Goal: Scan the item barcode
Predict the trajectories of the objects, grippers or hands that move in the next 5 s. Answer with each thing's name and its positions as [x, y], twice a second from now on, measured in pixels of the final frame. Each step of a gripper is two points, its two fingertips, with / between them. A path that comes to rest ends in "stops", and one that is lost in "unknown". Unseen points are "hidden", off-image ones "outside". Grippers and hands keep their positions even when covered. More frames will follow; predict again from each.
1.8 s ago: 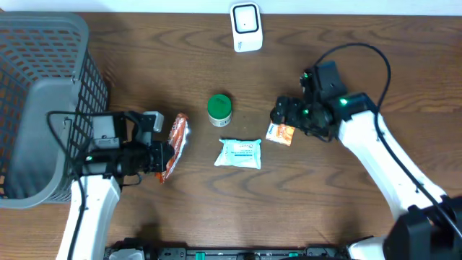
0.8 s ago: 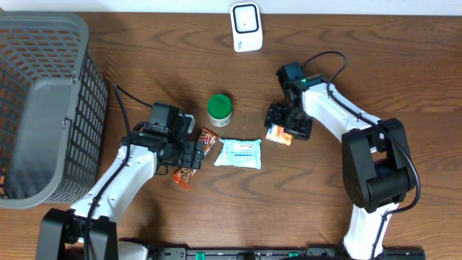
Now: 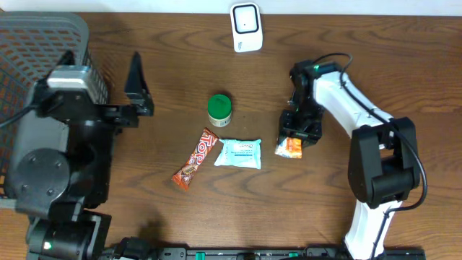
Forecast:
small orange and white packet: [289, 147] [288, 149] [287, 150] [286, 152] [279, 152] [270, 127] [258, 55] [255, 25] [250, 19] [255, 49] [259, 73]
robot's left gripper: [73, 52]/[135, 53] [48, 68]/[112, 67] outside/[43, 166] outside/[80, 191] outside/[70, 206] outside/[69, 207] outside/[83, 250] outside/[86, 240] [13, 218]/[92, 203] [9, 223]/[90, 208] [20, 219]/[101, 212]
robot's right gripper: [280, 143]/[297, 148] [284, 148]/[304, 150] [280, 147]/[300, 149] [275, 149]/[295, 151] [275, 150]/[288, 151] [265, 124]/[278, 124] [258, 46]/[272, 44] [246, 12]/[262, 9] [244, 25]/[259, 22] [260, 36]/[269, 35] [330, 36]/[352, 40]

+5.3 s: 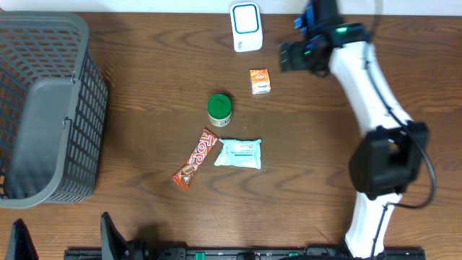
small orange and white packet: [260, 81] [260, 81] [275, 89] [342, 107] [434, 128] [448, 149] stops
robot's left gripper: [20, 219]/[102, 212] [20, 219]/[102, 212] [21, 218]/[102, 211] [30, 216]/[110, 213] [35, 215]/[115, 218] [39, 195]/[113, 196] [28, 165]/[86, 149] [65, 150]/[106, 135] [73, 163]/[103, 141] [78, 170]/[107, 147] [96, 160]/[130, 146]
robot's right gripper: [279, 64]/[312, 63] [242, 80]/[271, 77] [261, 87]/[271, 86] [353, 100]/[362, 101] [450, 128]/[460, 134] [442, 122]/outside [400, 69]/[432, 92] [284, 71]/[318, 77] [227, 83]/[263, 77] [211, 108]/[244, 102] [204, 107]/[236, 101]

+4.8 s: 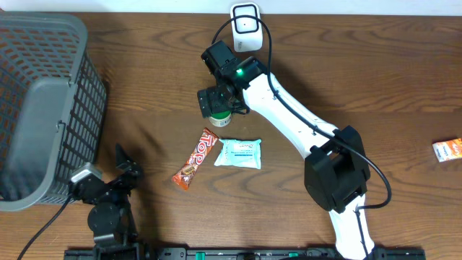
white jar with green lid: [219, 110] [219, 111] [218, 111] [219, 113] [223, 116] [236, 116] [252, 115] [268, 113] [264, 41] [257, 11] [250, 11]
robot's left gripper: [86, 165]/[118, 146] [105, 160]/[138, 147] [105, 160]/[138, 148] [107, 161]/[140, 149] [106, 160]/[139, 148] [104, 156]/[139, 146] stops
robot's right gripper: [205, 109]/[238, 103] [201, 104]/[232, 98] [204, 110]/[231, 106] [203, 116]/[228, 115] [211, 120]/[231, 119] [240, 126]/[261, 128] [264, 132]/[286, 137] [254, 110]/[275, 113] [251, 27]/[272, 28] [249, 3]/[270, 4] [240, 10]/[260, 9]

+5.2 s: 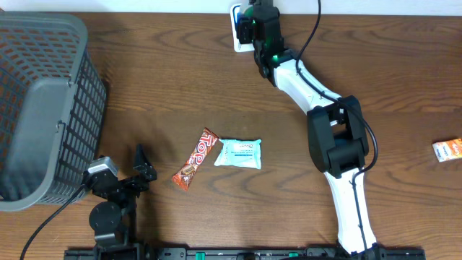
white jar with green lid: [248, 12] [325, 52] [403, 92] [439, 126] stops
robot's right gripper: [241, 17]/[261, 16] [292, 49]/[315, 48] [396, 88]/[418, 99] [432, 118]/[448, 135] [438, 104]/outside [406, 55]/[432, 81] [272, 70]/[306, 73] [216, 115]/[247, 104] [246, 131]/[269, 128] [242, 144]/[261, 141] [246, 157]/[246, 157]

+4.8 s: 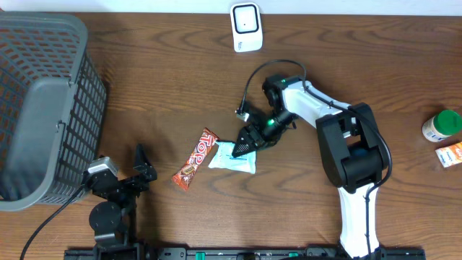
light blue wipes pack: [234, 157] [242, 152] [250, 151] [248, 149] [236, 131] [249, 123] [268, 134] [279, 142] [283, 138] [270, 126] [258, 108]
robot's right gripper: [235, 156]/[248, 153] [251, 159]/[251, 159] [263, 143]/[263, 143] [258, 151]/[258, 151] [240, 129]/[240, 129] [256, 116]/[256, 116] [277, 139]/[277, 139] [282, 141]/[282, 141] [288, 136]/[288, 136] [282, 128]/[282, 128] [270, 115]/[270, 115]

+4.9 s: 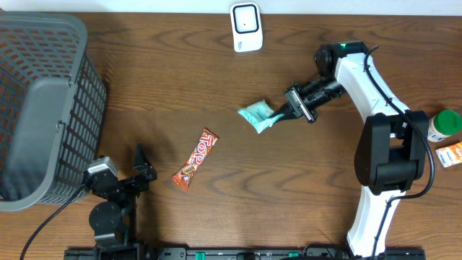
light blue wipes pack: [259, 116] [255, 75] [251, 34] [252, 24] [250, 38] [289, 63] [356, 91] [391, 127] [415, 136] [418, 135] [420, 131]
robot's right gripper: [271, 120]/[271, 120] [264, 80]/[264, 80] [262, 37]/[262, 37] [256, 41]/[256, 41] [252, 42]/[252, 42] [293, 62]/[293, 62] [365, 101]/[365, 101] [401, 133]/[401, 133] [433, 143]/[433, 143] [419, 119]/[431, 152] [376, 86]/[391, 115]

